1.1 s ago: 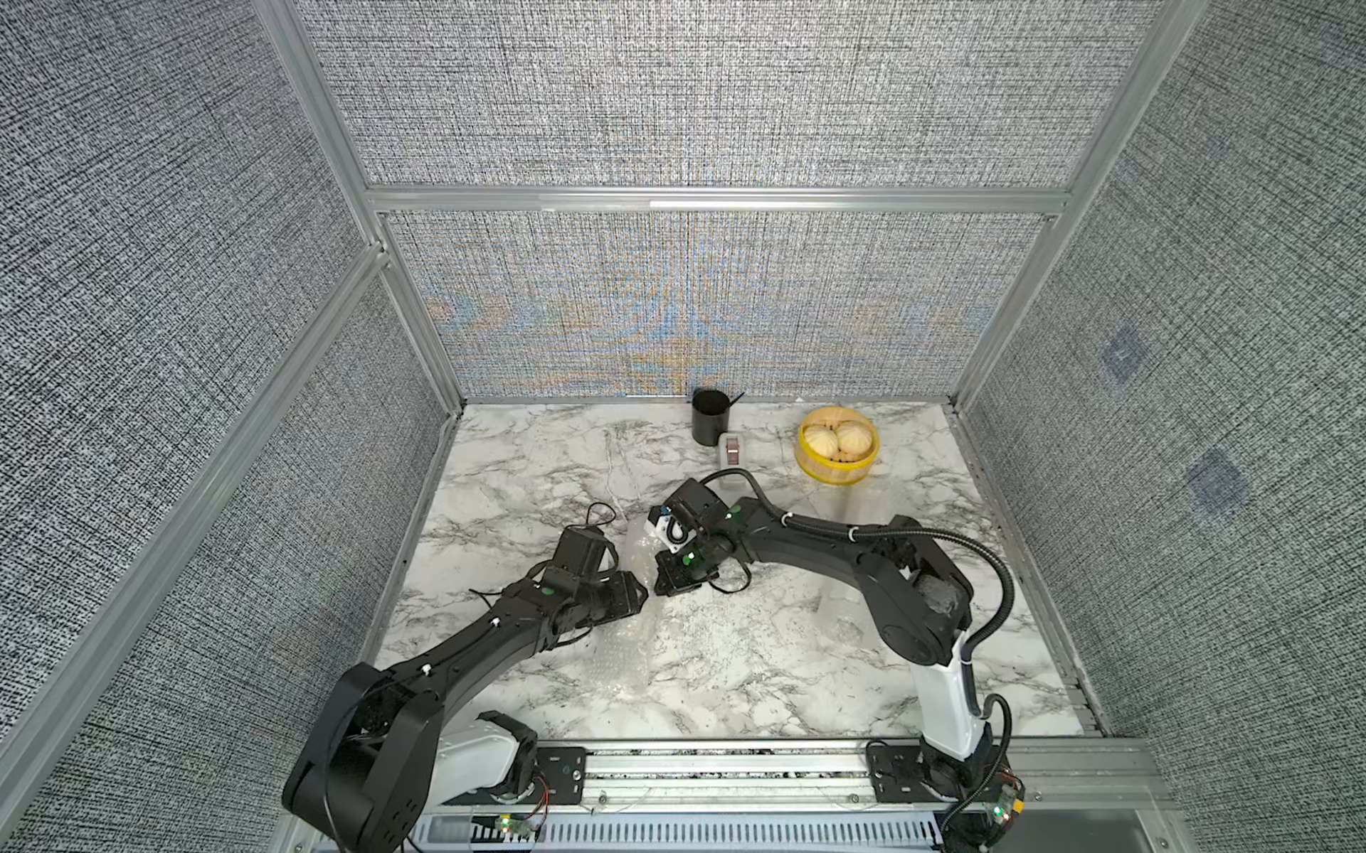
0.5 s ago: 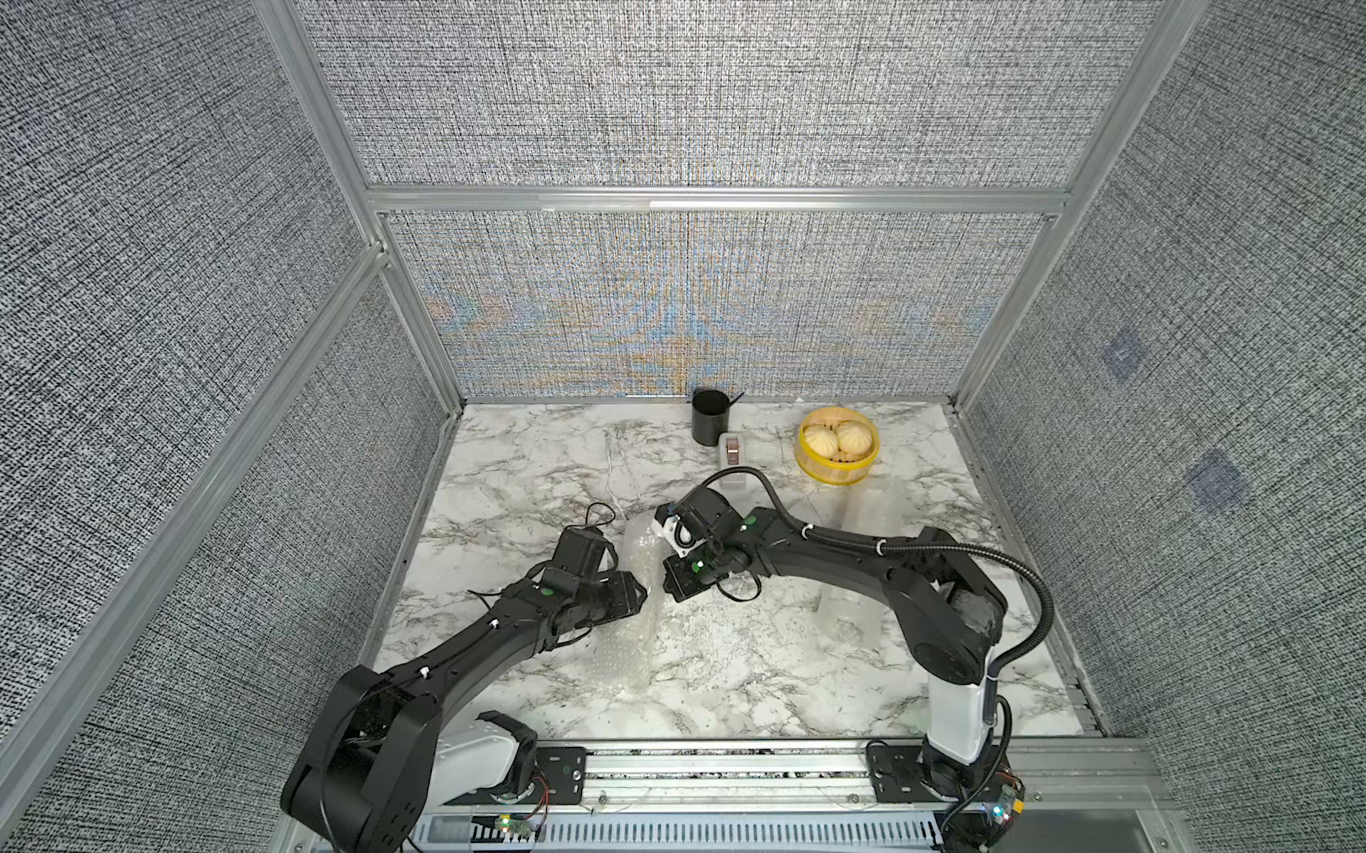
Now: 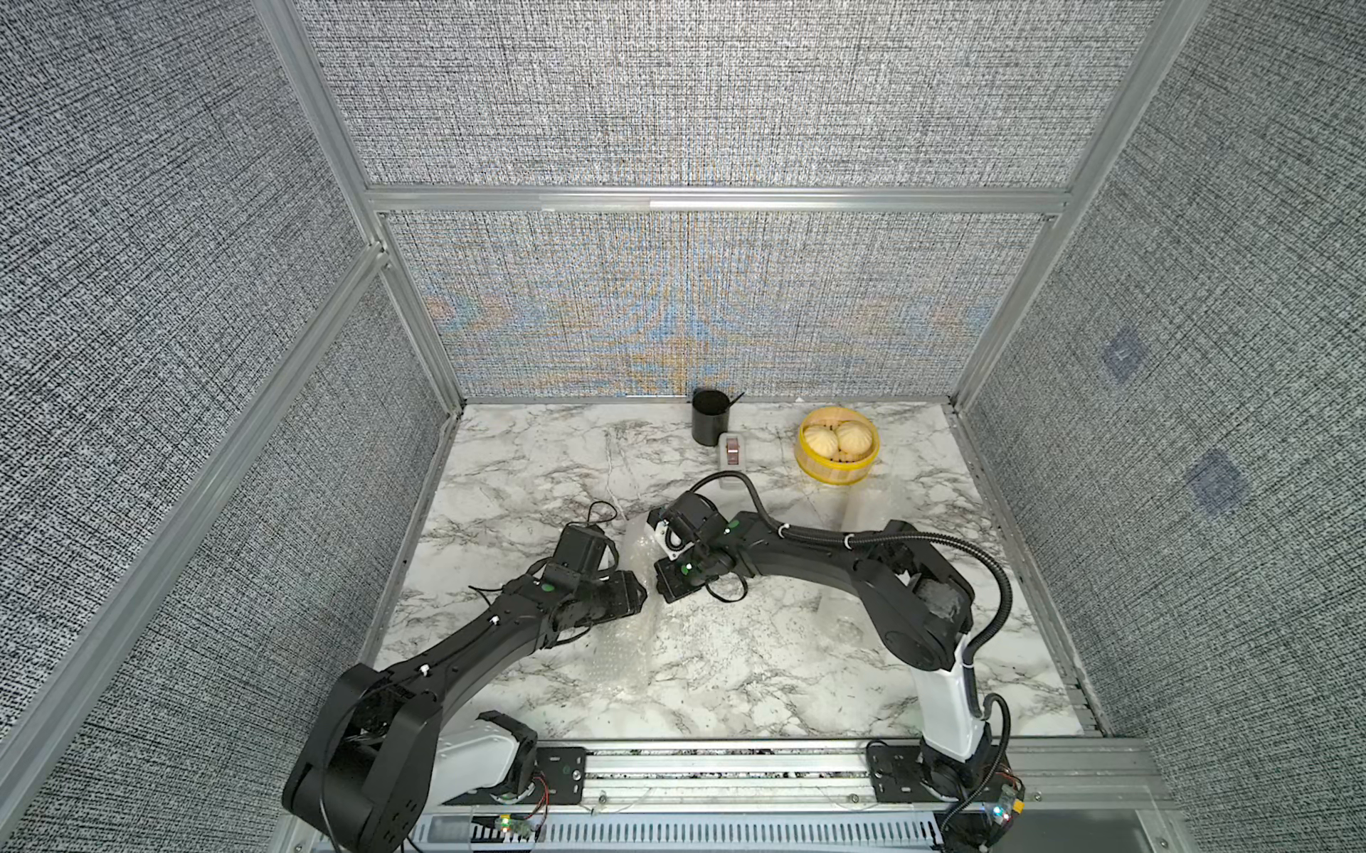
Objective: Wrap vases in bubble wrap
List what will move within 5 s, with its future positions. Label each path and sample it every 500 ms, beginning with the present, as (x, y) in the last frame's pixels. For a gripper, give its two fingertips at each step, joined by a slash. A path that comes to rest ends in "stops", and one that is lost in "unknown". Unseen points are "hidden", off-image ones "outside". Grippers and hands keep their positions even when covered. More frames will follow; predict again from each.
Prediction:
robot's left gripper: (617, 601)/(645, 593) (619, 588)/(649, 580) (624, 587)/(642, 584) (623, 589)/(644, 584) (623, 588)/(644, 584) (619, 574)/(651, 567) (542, 506)/(597, 489) (450, 533)/(503, 510) (476, 530)/(530, 518) (495, 518)/(549, 512) (497, 516)/(550, 511)
robot's right gripper: (658, 589)/(659, 589) (656, 591)/(657, 591) (658, 592)/(658, 591) (666, 582)/(667, 582) (659, 588)/(659, 588) (678, 578)/(678, 577) (807, 478)/(840, 477) (921, 528)/(977, 548) (888, 517)/(941, 525) (848, 512)/(897, 507) (850, 508)/(898, 504)

